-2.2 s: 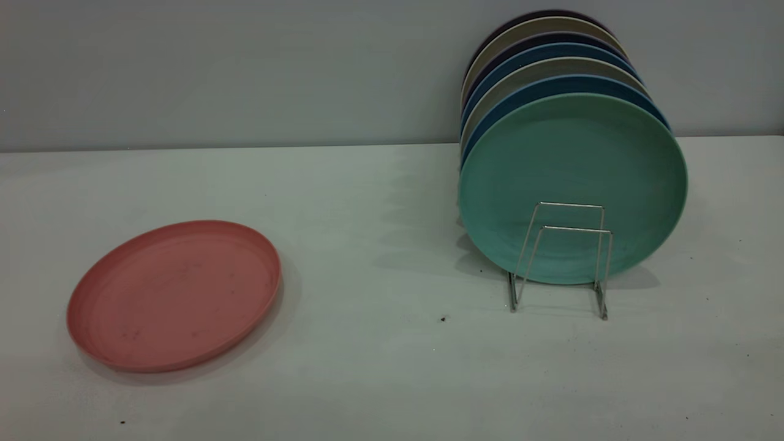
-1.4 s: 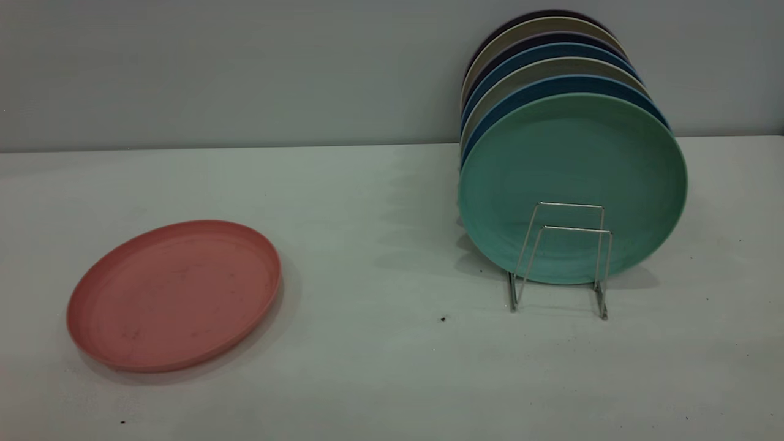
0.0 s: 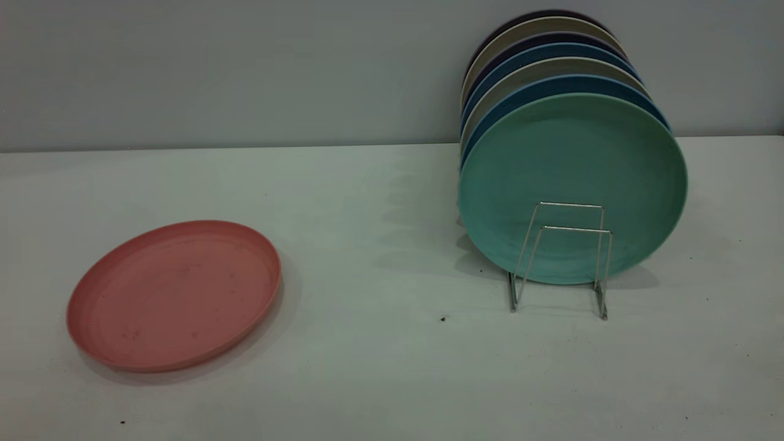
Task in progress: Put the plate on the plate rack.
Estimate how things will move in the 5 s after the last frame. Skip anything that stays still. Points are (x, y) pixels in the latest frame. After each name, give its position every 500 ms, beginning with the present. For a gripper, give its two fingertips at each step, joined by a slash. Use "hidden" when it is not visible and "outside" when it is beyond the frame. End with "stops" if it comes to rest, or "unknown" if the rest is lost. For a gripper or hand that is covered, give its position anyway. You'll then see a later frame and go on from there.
pink plate: (174, 295) (174, 295) (174, 295) (174, 295) (174, 295) (174, 295) (174, 295) (174, 295) (174, 290) (186, 301) (211, 299)
robot's left gripper: outside outside outside outside outside/(10, 247) (17, 266)/(53, 269) (39, 281)/(72, 284) (66, 299)/(97, 300) (94, 283)/(100, 283) (128, 270)/(131, 271) (160, 209)/(161, 210)
robot's right gripper: outside outside outside outside (715, 178)/(748, 172) (663, 184)/(695, 181) (648, 188)/(680, 185) (646, 181)/(678, 178) (646, 180)/(678, 178) (643, 186)/(673, 182) (578, 188)/(603, 184)

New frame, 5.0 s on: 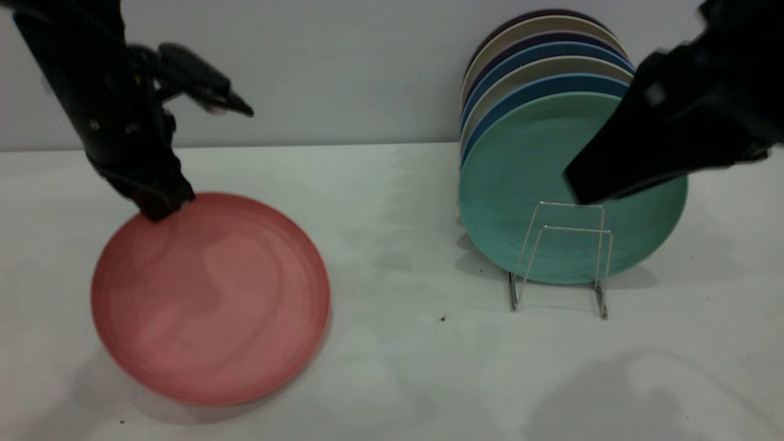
pink plate: (211, 299) (204, 289) (252, 287) (289, 297) (299, 289) (310, 287) (335, 308) (394, 312) (475, 253) (526, 190) (568, 127)
robot's left gripper: (160, 209)/(161, 210) (163, 174)/(163, 175) (207, 156)/(207, 157) (242, 166)/(243, 167) (256, 154)/(257, 155) (259, 151)/(259, 153) (218, 148)/(249, 170) (63, 146)/(112, 180) (61, 146)/(98, 167) (68, 144)/(107, 158) (69, 144)/(108, 157)
robot's right gripper: (578, 188)/(603, 184) (484, 208)/(511, 205) (413, 238)/(445, 229) (393, 234)/(428, 228) (370, 242)/(401, 242) (375, 240)/(382, 239) (393, 261)/(401, 259) (436, 275)/(442, 271) (499, 193)/(505, 186) (602, 120)/(608, 111) (606, 54)/(608, 41)

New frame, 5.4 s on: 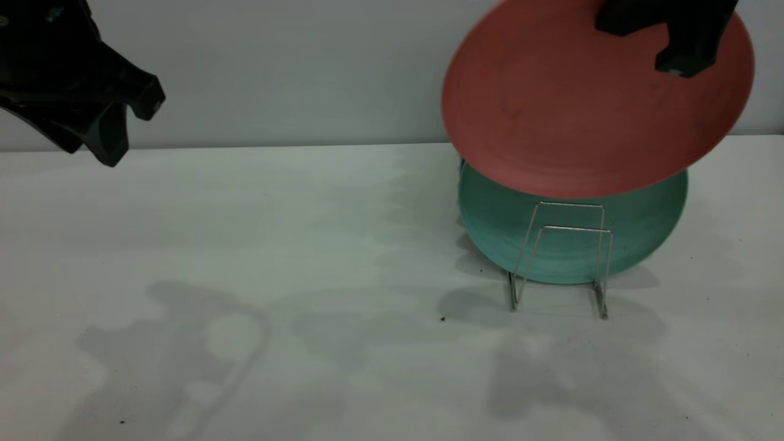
pink plate: (598, 81) (606, 68) (599, 70) (585, 136) (577, 168) (571, 192) (565, 215) stops
robot's left gripper: (76, 140)/(113, 153) (80, 137)/(118, 150) (81, 136)/(119, 149) (82, 136)/(119, 149) (81, 136)/(119, 149) (81, 136)/(119, 149) (80, 137)/(118, 150) (72, 138)/(110, 152) outside/(20, 3) outside outside
robot's right gripper: (612, 23)/(614, 9) (623, 8)/outside (621, 12)/outside (604, 80)/(607, 67) (566, 146)/(568, 134) (556, 176)/(562, 143) (564, 122)/(576, 80) outside outside outside outside

